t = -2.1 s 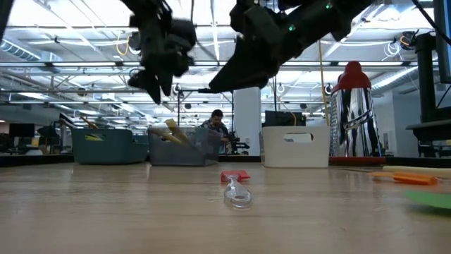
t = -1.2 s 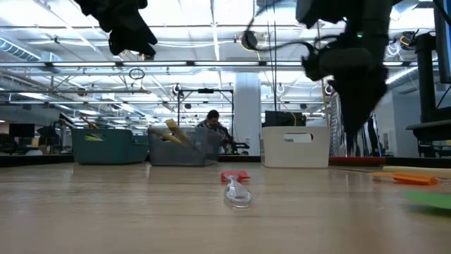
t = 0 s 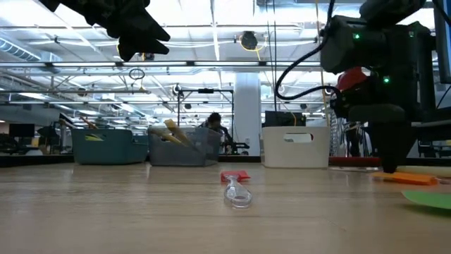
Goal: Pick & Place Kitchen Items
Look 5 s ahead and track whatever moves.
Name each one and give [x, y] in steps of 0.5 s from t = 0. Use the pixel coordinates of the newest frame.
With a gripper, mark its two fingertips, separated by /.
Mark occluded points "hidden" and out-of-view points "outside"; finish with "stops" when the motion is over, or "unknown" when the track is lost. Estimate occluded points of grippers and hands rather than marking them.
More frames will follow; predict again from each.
wooden-handled knife: [397, 170] [397, 170] [396, 171] [393, 163] [352, 120] [286, 59] [231, 9] [221, 3] [218, 1] [214, 1] [215, 21]
robot's left gripper: [169, 51]/[169, 40] [168, 52]/[168, 41] [168, 53]/[168, 41] [168, 52]/[168, 41] [165, 45]/[162, 32] [173, 16]/[169, 1] [210, 20]/[210, 5] [221, 28]/[223, 14] [223, 20]/[226, 5] [225, 11]/[226, 3] [211, 48]/[212, 43]
robot's right gripper: [391, 163]/[396, 162] [393, 160]/[399, 159] [395, 161]/[398, 161] [394, 168]/[395, 169] [288, 78]/[289, 81] [243, 20]/[244, 23] outside outside outside outside [230, 21]/[231, 24]

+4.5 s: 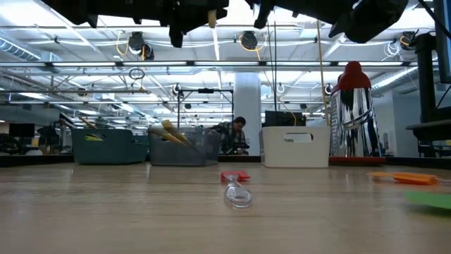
wooden-handled knife: [214, 1] [215, 21] [215, 38] [198, 58] [178, 90] [174, 108] [165, 106] [164, 113] [177, 130] [186, 135] [187, 137]
translucent grey bin: [184, 147] [184, 147] [184, 147] [184, 147] [183, 147] [178, 146] [171, 146] [171, 146] [175, 146] [180, 147] [180, 147]
robot's left gripper: [225, 11]/[226, 3] [211, 48]/[212, 43] [202, 54]/[203, 50] [177, 77]/[179, 74] [158, 89]/[162, 87] [157, 115]/[161, 114] [143, 97]/[147, 96] [151, 111]/[156, 110] [163, 131]/[169, 130] [175, 128]/[183, 125] [176, 98]/[183, 94]
robot's right gripper: outside [230, 21]/[231, 24] [231, 39]/[233, 43] [232, 58]/[234, 61] [232, 58]/[234, 61] [232, 58]/[234, 61] [232, 58]/[234, 61] [233, 63]/[234, 66] [233, 63]/[234, 67] [233, 65]/[235, 68] [236, 74]/[238, 78]

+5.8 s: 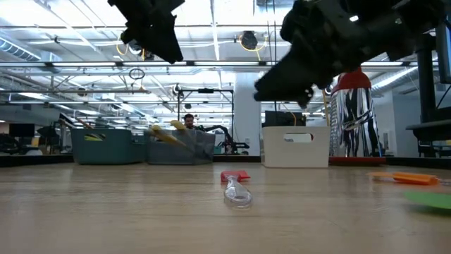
yellow spatula with clear handle: hidden hidden hidden hidden hidden hidden [445, 145] [350, 95] [292, 97] [294, 111] [296, 125]
robot's left gripper: [175, 63]/[181, 61] [173, 55]/[179, 52] stops
robot's right gripper: [257, 80]/[257, 91] [392, 106]/[396, 120] outside outside outside outside [430, 114]/[430, 114] [312, 53]/[312, 53] [285, 67]/[285, 67] [295, 91]/[295, 91] [304, 122]/[304, 122]

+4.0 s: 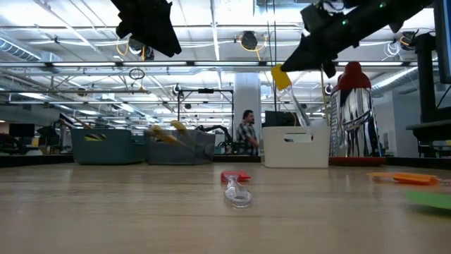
yellow spatula with clear handle: [292, 97] [294, 111] [296, 125] [299, 138] stops
robot's left gripper: [174, 56]/[180, 53] [174, 55]/[180, 53] [174, 55]/[180, 52] [174, 55]/[180, 52] [173, 56]/[178, 53] [139, 54]/[142, 48] [85, 58]/[86, 50] outside outside outside outside
robot's right gripper: [285, 67]/[285, 67] [295, 91]/[295, 91] [304, 122]/[304, 122] [301, 133]/[304, 134] [274, 93]/[279, 97] [266, 60]/[268, 68] [272, 45]/[272, 61] [273, 45]/[273, 61] [274, 48]/[274, 63] stops

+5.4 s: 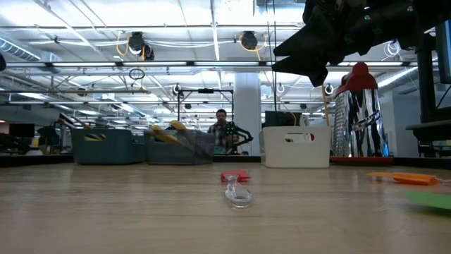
green spatula with clear handle: hidden hidden hidden hidden [25, 121] [87, 105] [137, 82] [167, 68] [182, 49] [189, 34] [192, 27]
robot's left gripper: outside outside outside outside [54, 117]/[54, 116] [129, 81]/[129, 79] [160, 67]/[161, 65] [184, 35]/[184, 34] [190, 22]/[190, 21] [192, 8]/[192, 6] [192, 4]/[192, 2]
robot's right gripper: [274, 49]/[274, 64] [274, 49]/[274, 63] [274, 50]/[274, 63] [274, 50]/[274, 63] [273, 48]/[273, 62] [270, 48]/[272, 61] [257, 46]/[259, 60] [246, 53]/[249, 68] [246, 45]/[248, 60] [245, 36]/[247, 53] [239, 26]/[241, 43]

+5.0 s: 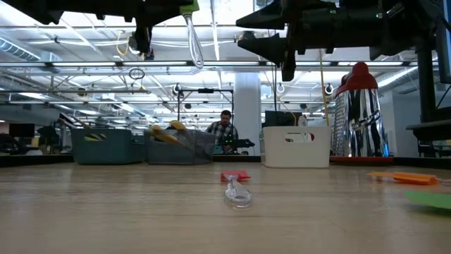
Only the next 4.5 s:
green spatula with clear handle: [192, 27] [193, 26] [193, 25] [193, 25] [193, 25] [194, 25] [194, 25] [194, 22] [194, 17] [193, 15]
robot's left gripper: [192, 4]/[192, 2] [192, 2]/outside [192, 2]/outside [192, 3]/outside [192, 5]/[192, 2] [192, 7]/[192, 3] [192, 13]/[192, 9] [191, 14]/[192, 10] [194, 16]/[194, 12] [191, 3]/outside
robot's right gripper: [239, 26]/[241, 43] [230, 22]/[233, 39] [204, 24]/[208, 42] [191, 17]/[196, 34] [193, 27]/[194, 28] [194, 27]/[194, 27] [195, 22]/[195, 23] [196, 18]/[196, 18] [195, 12]/[195, 13] [194, 10]/[195, 10]

